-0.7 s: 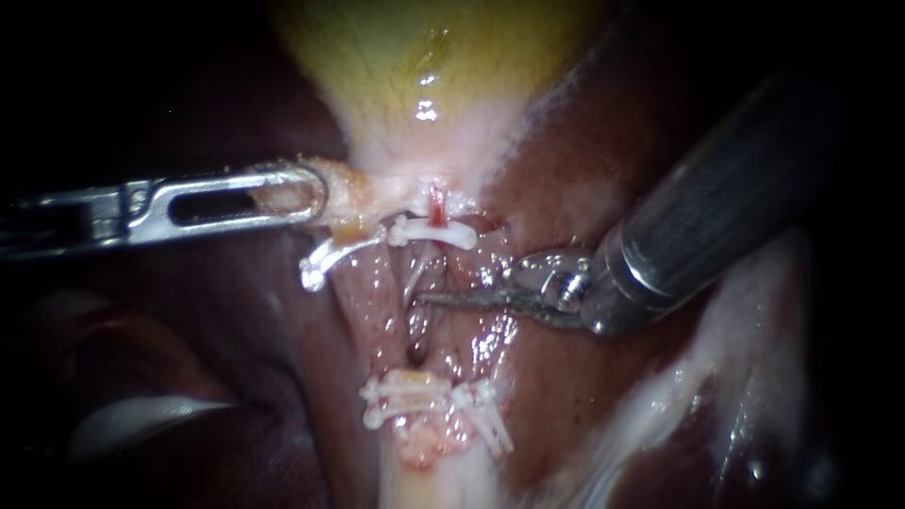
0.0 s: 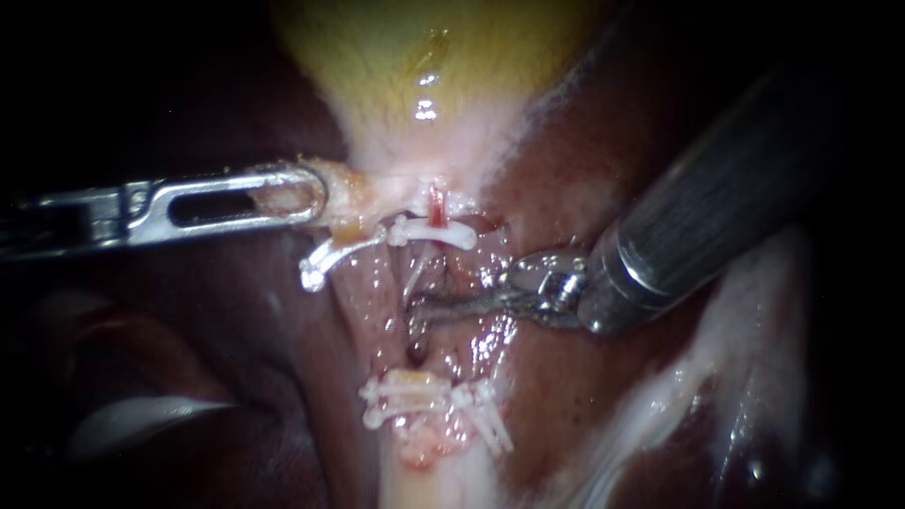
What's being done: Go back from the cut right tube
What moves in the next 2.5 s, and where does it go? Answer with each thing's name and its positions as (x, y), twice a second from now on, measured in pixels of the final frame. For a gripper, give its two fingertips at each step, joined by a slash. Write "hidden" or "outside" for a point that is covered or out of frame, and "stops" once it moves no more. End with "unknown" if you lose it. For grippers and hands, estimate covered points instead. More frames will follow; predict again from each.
clipped tissue tube stump: (337, 198) (337, 198) (337, 198) (337, 198) (344, 197) (386, 197)
left gripper: (324, 191)/(320, 202) (324, 191)/(320, 202) (324, 191)/(320, 202) (324, 191)/(320, 202) (334, 191)/(330, 202) (386, 187)/(382, 199)
right gripper: (413, 300)/(410, 314) (422, 286)/(414, 343) (441, 293)/(451, 360) (516, 274)/(525, 345) (549, 258)/(556, 331) (555, 256)/(562, 329)

